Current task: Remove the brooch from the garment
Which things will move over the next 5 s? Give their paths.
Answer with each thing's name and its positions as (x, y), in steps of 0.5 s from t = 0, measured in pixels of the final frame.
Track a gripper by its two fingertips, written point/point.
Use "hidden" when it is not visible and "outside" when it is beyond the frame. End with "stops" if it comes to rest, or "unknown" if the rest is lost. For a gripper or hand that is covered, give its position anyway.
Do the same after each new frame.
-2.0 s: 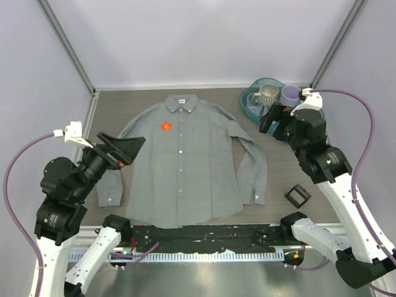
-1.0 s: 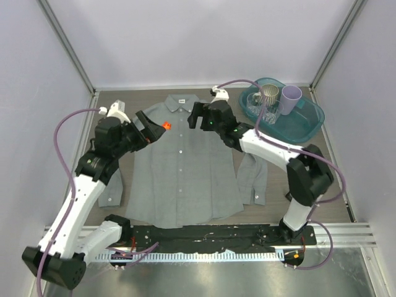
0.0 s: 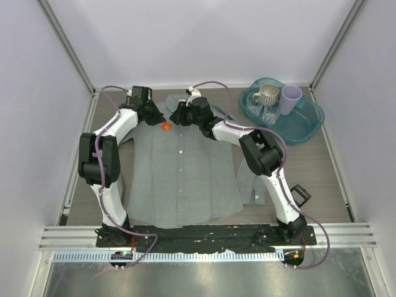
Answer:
robot's left gripper: (163, 120)/(164, 119) (164, 125)/(165, 124) (161, 127)/(162, 127) (160, 127)/(161, 126) (161, 126)/(161, 126) (158, 127)/(160, 125) (153, 124)/(160, 119) (154, 128)/(158, 125) (151, 130)/(161, 125) (150, 130)/(159, 126) (148, 128)/(157, 125)
robot's right gripper: (170, 118)/(175, 118) (170, 121)/(175, 121) (168, 122)/(172, 121) (168, 123)/(172, 123) (166, 124)/(170, 124) (165, 122)/(169, 122) (162, 122)/(165, 122) (160, 123)/(163, 124) stops

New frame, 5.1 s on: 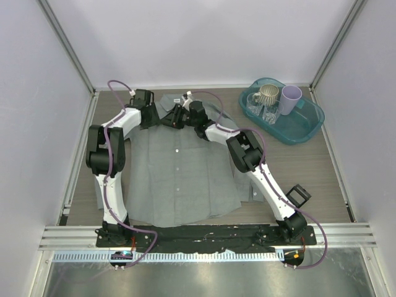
robot's left gripper: (147, 127)/(157, 124) (148, 127)/(159, 123) (151, 123)/(161, 120) (154, 123)/(163, 120) (153, 123)/(162, 121) (155, 122)/(161, 122) (155, 122)/(163, 122) (156, 120)/(161, 120) (155, 120)/(160, 120) (157, 120)/(158, 120) (158, 120)/(159, 120)

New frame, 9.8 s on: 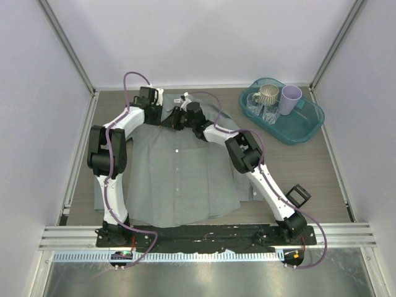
robot's right gripper: (162, 124)/(163, 124) (163, 120)/(165, 121) (161, 121)/(163, 122) (159, 123)/(161, 123) (162, 122)/(164, 123) (162, 122)/(163, 123) (161, 122)/(162, 123) (159, 123)/(160, 124) (164, 121)/(167, 122) (173, 118)/(176, 120) (174, 116)/(178, 119)

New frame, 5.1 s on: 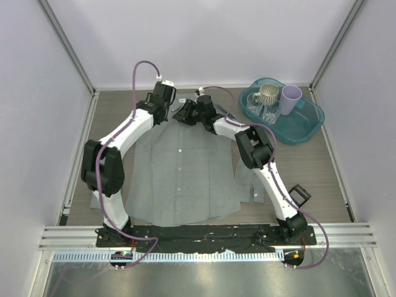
orange leaf brooch: hidden hidden hidden (211, 148) (212, 151) (213, 155) (214, 158) (216, 158) stops
robot's left gripper: (157, 115)/(157, 116) (178, 137)/(179, 138) (201, 146)/(201, 147) (206, 148)/(206, 148) (206, 149)/(206, 149) (210, 156)/(210, 156) (212, 157)/(212, 157) (214, 157)/(214, 157) stops
robot's right gripper: (174, 117)/(179, 119) (194, 129)/(202, 129) (210, 164)/(222, 160) (205, 161)/(215, 159) (204, 161)/(212, 160) (203, 158)/(212, 157) (206, 154)/(216, 151) (221, 155)/(232, 153) (219, 158)/(225, 157) (219, 156)/(223, 156) (220, 155)/(223, 155)

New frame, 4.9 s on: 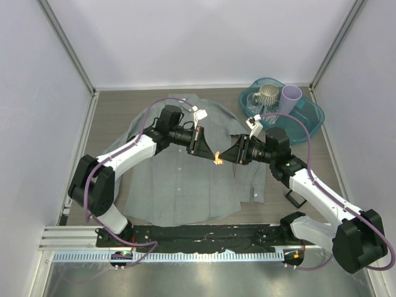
orange leaf brooch: (218, 158) (218, 158) (219, 158) (221, 160) (222, 162) (222, 163) (222, 163) (222, 164) (222, 164) (231, 161) (273, 164)
robot's left gripper: (215, 158)/(215, 158) (215, 157)/(215, 157) (215, 157)/(215, 158) (217, 160)/(217, 160) (218, 162)/(218, 162) (218, 163)/(218, 163) (218, 163)/(218, 163) (217, 164)/(218, 164) (215, 163)/(218, 164) (206, 153)/(210, 155) (200, 149)/(207, 150)
robot's right gripper: (220, 156)/(223, 155) (223, 154)/(226, 154) (225, 156)/(231, 156) (226, 159)/(230, 159) (225, 158)/(227, 157) (225, 159)/(227, 159) (226, 160)/(226, 160) (226, 161)/(226, 161) (227, 160)/(227, 160) (235, 159)/(235, 159) (281, 158)/(281, 158)

